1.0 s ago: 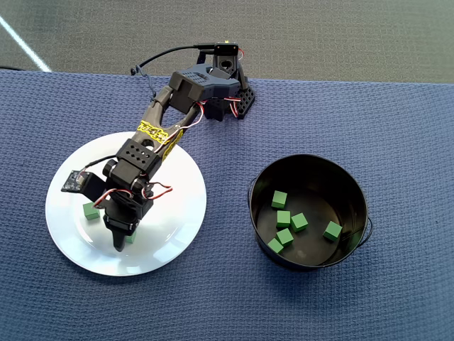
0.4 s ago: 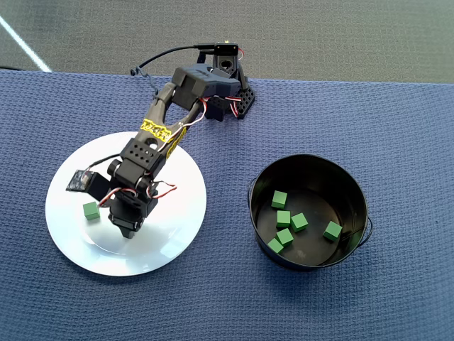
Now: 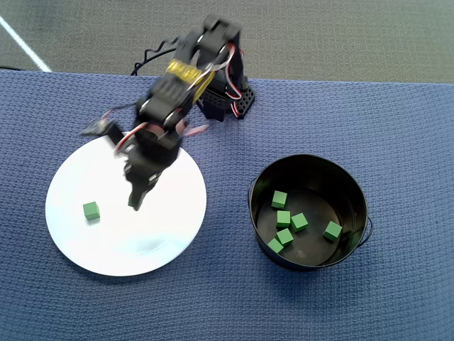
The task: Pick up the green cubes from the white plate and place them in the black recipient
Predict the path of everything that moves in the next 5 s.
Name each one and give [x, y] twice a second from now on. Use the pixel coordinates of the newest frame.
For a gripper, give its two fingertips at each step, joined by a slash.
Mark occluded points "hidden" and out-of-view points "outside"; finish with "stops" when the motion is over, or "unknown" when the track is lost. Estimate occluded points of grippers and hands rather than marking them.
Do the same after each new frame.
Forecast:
green cube: hidden [255, 173] [295, 227] [306, 237] [316, 247] stops
green cube: [92, 211] [92, 211] [92, 211] [92, 211] [92, 211] [92, 211] [92, 211] [92, 211] [92, 211] [117, 202] [158, 188]
green cube: [283, 219] [283, 219] [277, 217] [272, 216] [267, 215] stops
green cube: [299, 222] [299, 222] [304, 222] [310, 221] [316, 220] stops
gripper: [140, 203]/[139, 205] [259, 175]/[260, 177] [297, 193]/[306, 208] [234, 166]/[237, 171] [148, 171]/[148, 172] [99, 181]/[98, 187] [97, 197]/[98, 213] [95, 205]/[100, 220] [86, 207]/[91, 219] [79, 209]/[80, 212] [124, 189]/[123, 191]

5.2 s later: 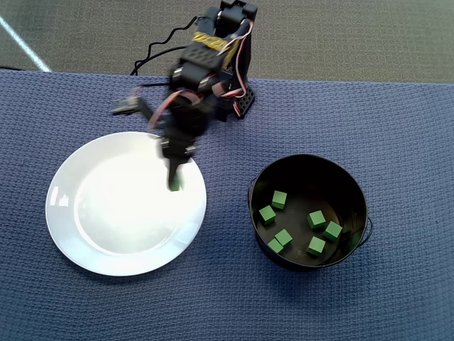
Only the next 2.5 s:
green cube: [175, 182] [248, 186] [288, 198] [282, 212] stops
gripper: [167, 181]/[167, 183] [273, 178]/[274, 180] [288, 189]/[297, 205] [235, 166]/[236, 170] [210, 151]/[210, 151] [207, 151]/[207, 151]

